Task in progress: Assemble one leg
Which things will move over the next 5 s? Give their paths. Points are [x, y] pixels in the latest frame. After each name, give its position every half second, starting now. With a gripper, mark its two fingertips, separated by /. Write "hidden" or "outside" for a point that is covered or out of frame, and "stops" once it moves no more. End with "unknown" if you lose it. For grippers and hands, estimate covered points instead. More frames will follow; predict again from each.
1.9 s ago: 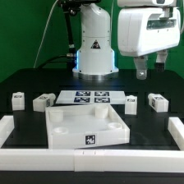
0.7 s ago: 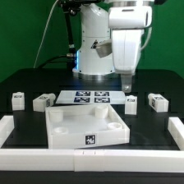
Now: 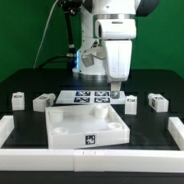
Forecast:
white square tabletop: [87, 125] [87, 125] [87, 125] [87, 125] [87, 125] [84, 126] [90, 127] [116, 131] [134, 133] [139, 135] [139, 135]
gripper: [115, 97]/[112, 90] [108, 100]/[99, 94] [97, 108]/[91, 101] [88, 116]/[84, 107] [87, 117]/[85, 110] [86, 114]/[86, 113] [90, 114]/[90, 114] [117, 117]/[116, 116] [133, 121]/[132, 120] [140, 122]/[140, 121] [142, 126]/[138, 118]

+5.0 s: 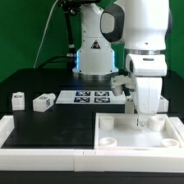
white table leg with tags: [158, 103] [158, 103] [158, 103] [158, 103] [158, 103] [158, 103] [158, 103] [158, 103] [158, 103] [156, 103] [155, 95]
gripper: [142, 126]/[138, 118] [142, 127]/[138, 117] [147, 98]/[149, 92] [143, 99]/[153, 93] [146, 96]/[170, 93] [146, 95]/[169, 93] [147, 96]/[169, 95] [144, 102]/[166, 101] [144, 103]/[166, 103] [150, 103]/[160, 103] [149, 98]/[160, 98]

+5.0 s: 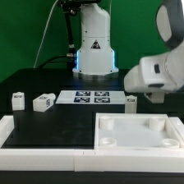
white table leg with tags: [155, 95] [155, 83] [160, 86] [164, 85] [161, 85] [163, 88] [169, 93] [172, 101] [169, 106] [176, 118] [175, 122]
gripper: [149, 98]/[160, 98] [149, 81]/[159, 81] [154, 86]/[165, 86] [159, 82]/[170, 81] [155, 82]/[167, 81] [158, 85]/[170, 85] [157, 88]/[170, 87] [164, 98]/[177, 97] [161, 101]/[174, 101] [169, 112]/[182, 112] [169, 117]/[182, 116]

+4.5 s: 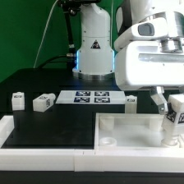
white table leg with tags: [176, 118] [175, 122] [175, 125] [175, 126] stops
gripper: [169, 112]/[182, 112] [169, 117]/[182, 116] [168, 122]/[180, 121] [161, 122]/outside [160, 110]/outside [162, 113]/outside [160, 117]/outside [167, 117]/outside [167, 117]/[182, 116] [169, 116]/outside [167, 114]/outside

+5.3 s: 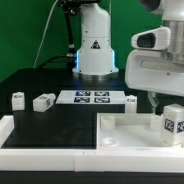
gripper: [162, 115]/outside [163, 119]/outside [163, 120]/outside [168, 119]/outside [169, 118]/[182, 123] [170, 118]/[182, 123] [166, 117]/outside [163, 121]/outside [165, 123]/outside [170, 122]/outside [168, 120]/outside

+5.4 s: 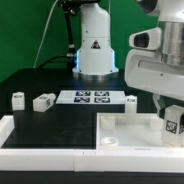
gripper: [166, 118]/[182, 123] [164, 116]/outside [160, 117]/outside [163, 121]/outside [163, 121]/outside [167, 118]/outside [167, 118]/[181, 123] [165, 115]/outside [161, 116]/outside [162, 119]/outside [165, 120]/outside

